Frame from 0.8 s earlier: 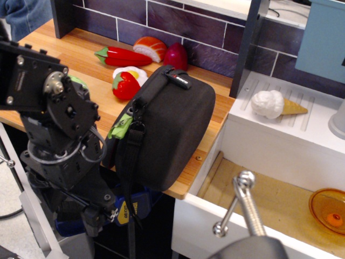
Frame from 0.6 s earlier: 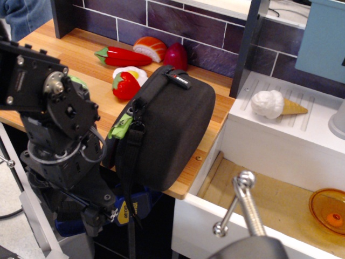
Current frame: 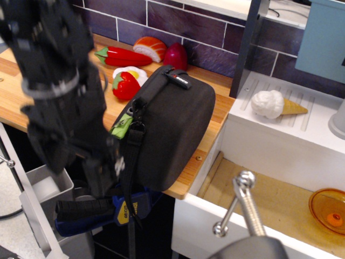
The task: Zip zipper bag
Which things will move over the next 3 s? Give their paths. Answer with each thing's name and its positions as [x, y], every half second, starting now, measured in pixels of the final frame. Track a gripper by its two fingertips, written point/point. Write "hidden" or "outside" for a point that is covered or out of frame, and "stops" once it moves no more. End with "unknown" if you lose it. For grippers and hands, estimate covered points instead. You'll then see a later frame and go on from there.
black robot gripper: [57, 173]/[99, 196] [91, 135]/[132, 156] [97, 135]/[134, 155] [104, 144]/[124, 156] [101, 169]/[115, 177] [95, 197]/[107, 205] [91, 214]/[102, 222]

